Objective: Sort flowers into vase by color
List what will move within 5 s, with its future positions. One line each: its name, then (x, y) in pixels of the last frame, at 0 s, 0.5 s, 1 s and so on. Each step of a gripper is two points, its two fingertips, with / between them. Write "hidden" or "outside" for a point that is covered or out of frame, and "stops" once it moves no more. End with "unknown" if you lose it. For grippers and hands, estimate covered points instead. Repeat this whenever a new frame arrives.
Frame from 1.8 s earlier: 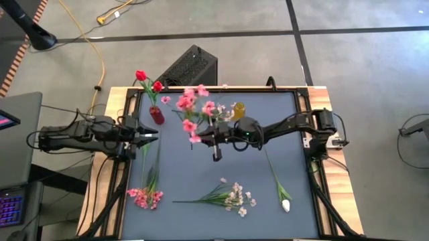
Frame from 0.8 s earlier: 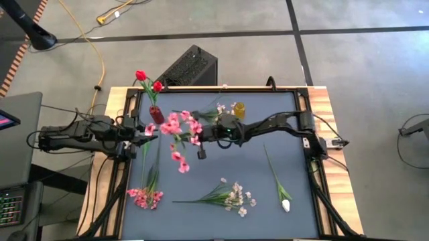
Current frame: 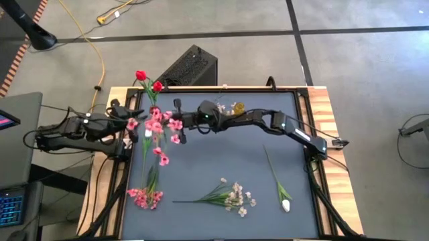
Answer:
pink flower bunch: (160, 129) (153, 127) (149, 121) (148, 115) (147, 117) (148, 114) (149, 106) (146, 99) (144, 95) (144, 92) (146, 89)
robot's left gripper: (144, 111)/(147, 116) (145, 112)/(148, 116) (149, 114)/(152, 120) (149, 112)/(151, 117) (153, 114)/(156, 120) (153, 114)/(155, 117) (154, 115)/(154, 115) (153, 113)/(153, 113) (145, 103)/(145, 103) (146, 100)/(146, 100) (149, 100)/(149, 100)
robot's right gripper: (160, 122)/(160, 122) (154, 114)/(154, 114) (156, 111)/(155, 111) (155, 115)/(155, 115) (155, 116)/(155, 116) (155, 116)/(155, 116) (156, 118)/(155, 115) (159, 125)/(155, 114) (176, 120)/(172, 110) (181, 118)/(177, 109) (181, 120)/(177, 111)

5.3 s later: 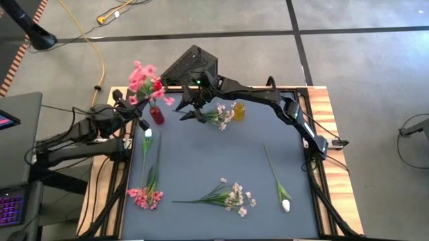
robot's left gripper: (149, 99)/(149, 99) (151, 100)/(151, 100) (150, 102)/(150, 102) (150, 105)/(150, 105) (154, 108)/(154, 108) (152, 107)/(155, 109) (151, 107)/(155, 110) (144, 107)/(148, 111) (146, 107)/(148, 112) (152, 122)/(152, 128) (152, 141)/(153, 145)
robot's right gripper: (181, 120)/(177, 111) (181, 121)/(178, 111) (184, 121)/(180, 112) (184, 121)/(180, 112) (186, 119)/(183, 110) (187, 117)/(183, 109) (187, 117)/(184, 108) (187, 116)/(184, 108) (201, 114)/(200, 105) (220, 124)/(218, 115) (217, 160)/(213, 150)

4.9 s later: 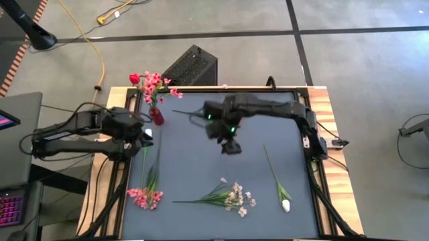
pink flower bunch: (149, 183) (149, 183) (149, 183) (149, 183) (149, 183) (142, 181) (142, 181) (144, 183) (149, 189) (153, 196) (154, 205)
robot's left gripper: (152, 140)/(153, 144) (152, 139)/(154, 143) (150, 151)/(153, 155) (154, 153)/(158, 156) (157, 154)/(161, 157) (159, 158)/(160, 159) (168, 160)/(168, 160) (171, 168)/(171, 168) (171, 168)/(171, 168) (180, 162)/(180, 167) (169, 134)/(170, 141)
robot's right gripper: (223, 154)/(220, 144) (184, 163)/(177, 152) (172, 164)/(166, 154) (180, 162)/(175, 152) (185, 162)/(180, 153) (189, 165)/(184, 156) (186, 162)/(181, 153) (184, 158)/(180, 150) (184, 157)/(183, 156) (197, 169)/(196, 168) (197, 178)/(196, 178)

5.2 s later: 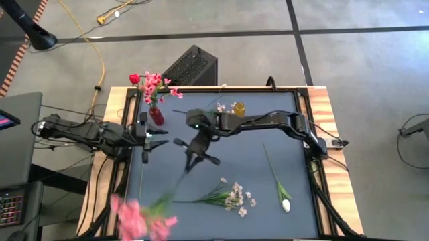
pink flower bunch: (153, 209) (114, 160) (124, 114) (133, 68) (124, 88) (121, 94) (122, 96) (122, 99) (120, 89) (120, 82) (109, 76)
robot's left gripper: (168, 133)/(169, 141) (169, 136)/(168, 144) (160, 121)/(162, 129) (155, 124)/(155, 132) (166, 119)/(168, 127) (170, 120)/(171, 128) (171, 124)/(171, 125) (171, 124)/(171, 124) (164, 117)/(164, 117) (154, 110)/(154, 110) (146, 105)/(146, 105)
robot's right gripper: (187, 174)/(186, 174) (169, 150)/(168, 150) (170, 121)/(169, 120) (172, 112)/(171, 111) (171, 121)/(171, 120) (169, 128)/(169, 127) (169, 127)/(168, 126) (170, 132)/(168, 124) (181, 129)/(179, 120) (187, 130)/(185, 122) (188, 132)/(187, 123)

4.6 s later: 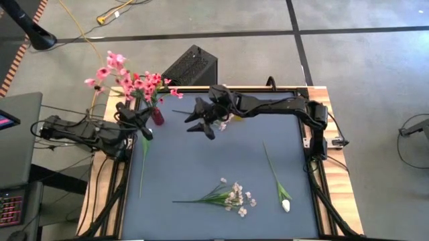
pink flower bunch: (156, 92) (156, 92) (156, 92) (156, 92) (156, 92) (158, 93) (158, 91) (158, 89) (159, 89) (160, 89) (164, 99)
pink flower bunch: (120, 80) (106, 75) (105, 76) (109, 74) (119, 76) (126, 78) (132, 79) (137, 80) (142, 80) (143, 81) (152, 87)
robot's left gripper: (153, 109)/(153, 109) (145, 105)/(145, 105) (139, 101)/(139, 101) (144, 97)/(144, 97) (147, 98)/(147, 98) (151, 102)/(151, 102) (151, 105)/(151, 105) (154, 107)/(154, 107) (155, 108)/(155, 108) stops

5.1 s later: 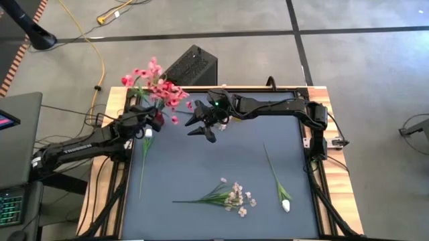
pink flower bunch: (166, 101) (164, 98) (164, 98) (164, 100) (164, 103) (160, 94) (160, 94) (157, 93) stops
robot's left gripper: (154, 107)/(157, 109) (152, 107)/(156, 109) (152, 106)/(156, 108) (151, 106)/(155, 109) (150, 107)/(155, 111) (149, 104)/(154, 107) (151, 105)/(155, 108) (150, 108)/(155, 111) (154, 117)/(158, 120) (159, 128)/(162, 131) (163, 143)/(165, 147)
robot's right gripper: (188, 135)/(186, 126) (188, 134)/(186, 126) (185, 132)/(183, 123) (176, 131)/(175, 123) (174, 126)/(173, 117) (172, 123)/(171, 115) (166, 123)/(165, 115) (167, 121)/(166, 114) (167, 121)/(166, 114) (170, 120)/(168, 114) (173, 121)/(171, 115)

